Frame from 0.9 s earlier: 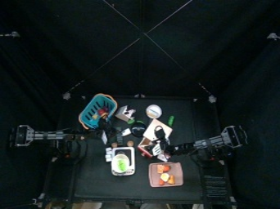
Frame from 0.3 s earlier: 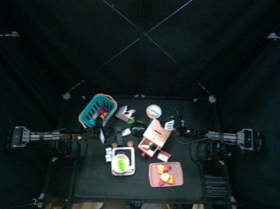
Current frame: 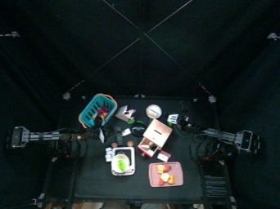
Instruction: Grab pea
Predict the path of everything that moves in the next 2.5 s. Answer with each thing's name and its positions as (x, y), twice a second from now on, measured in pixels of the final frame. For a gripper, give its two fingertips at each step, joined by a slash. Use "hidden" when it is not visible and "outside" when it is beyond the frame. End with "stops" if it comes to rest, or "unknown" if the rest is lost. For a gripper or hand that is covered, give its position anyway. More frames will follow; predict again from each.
right gripper: (163, 121)/(166, 115) (165, 123)/(168, 116) (167, 124)/(169, 117) (167, 124)/(170, 118) stops

